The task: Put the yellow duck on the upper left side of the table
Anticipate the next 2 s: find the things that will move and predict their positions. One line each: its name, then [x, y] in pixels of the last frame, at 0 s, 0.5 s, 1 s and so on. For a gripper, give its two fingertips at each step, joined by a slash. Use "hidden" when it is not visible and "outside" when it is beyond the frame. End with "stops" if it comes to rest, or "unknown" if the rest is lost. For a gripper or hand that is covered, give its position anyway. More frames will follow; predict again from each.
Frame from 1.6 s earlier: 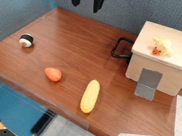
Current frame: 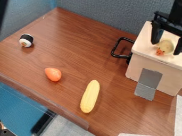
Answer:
yellow plush duck: [165, 47] [159, 45] [129, 40] [100, 35] [70, 30]
black robot gripper: [154, 44]/[175, 55] [150, 47]/[162, 53] [121, 42]/[133, 48] [92, 37]/[103, 43] [63, 33]/[74, 38]

